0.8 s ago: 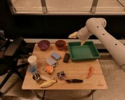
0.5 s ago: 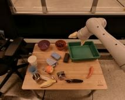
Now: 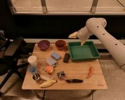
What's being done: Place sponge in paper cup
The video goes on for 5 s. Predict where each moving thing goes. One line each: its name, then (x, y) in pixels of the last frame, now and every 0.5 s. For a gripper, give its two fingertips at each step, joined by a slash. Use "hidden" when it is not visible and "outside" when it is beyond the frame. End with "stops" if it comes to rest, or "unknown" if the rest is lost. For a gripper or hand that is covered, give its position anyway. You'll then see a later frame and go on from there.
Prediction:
robot's right gripper: (81, 45)/(70, 38) (81, 45)/(70, 38) (81, 45)/(70, 38) (81, 45)/(70, 38) (73, 45)/(62, 43) (68, 46)/(56, 45) (68, 46)/(57, 45) (62, 47)/(51, 48) (59, 52)/(49, 53) (60, 54)/(50, 55) (59, 55)/(50, 56)

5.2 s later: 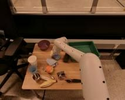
blue sponge: (56, 56) (56, 57) (56, 57) (55, 54) (55, 54) (48, 49) (44, 46) (39, 48) (33, 51) (30, 56) (31, 59)
robot's right gripper: (58, 55)/(51, 56) (55, 55)/(54, 56) (55, 55)/(54, 55) (55, 52)/(54, 52) (55, 52)/(54, 52) (49, 47)/(49, 47) (41, 43)/(41, 43) (41, 43)/(40, 44) (32, 48)/(31, 48) (28, 54)/(25, 56) (33, 54)/(24, 60)

